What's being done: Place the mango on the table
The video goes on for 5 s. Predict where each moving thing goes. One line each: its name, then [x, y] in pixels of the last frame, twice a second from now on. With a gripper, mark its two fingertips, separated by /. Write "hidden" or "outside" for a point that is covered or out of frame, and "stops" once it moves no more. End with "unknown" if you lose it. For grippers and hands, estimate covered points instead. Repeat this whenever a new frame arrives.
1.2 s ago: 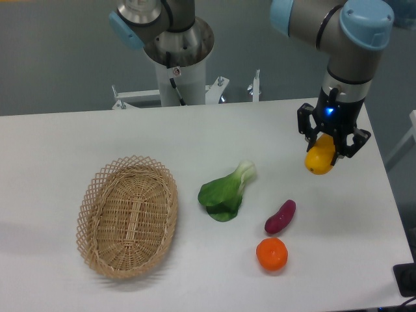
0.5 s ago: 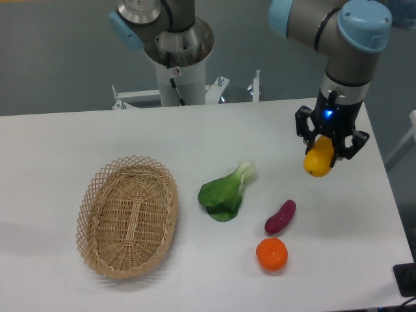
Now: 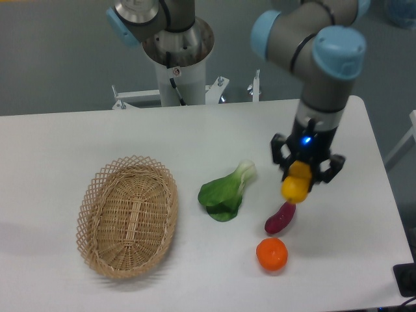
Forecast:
yellow mango: [298, 180] [243, 221] [203, 248] [198, 251] [199, 253] stops
gripper: [308, 186]/[288, 179] [245, 241]/[227, 235] [210, 257]/[191, 250] [207, 260]/[189, 253] [208, 263]/[190, 255] [213, 265]/[190, 256] [236, 264]/[200, 253] [270, 247]/[230, 237] [296, 220]/[256, 206] [327, 187]/[288, 171] [335, 180]/[297, 164]

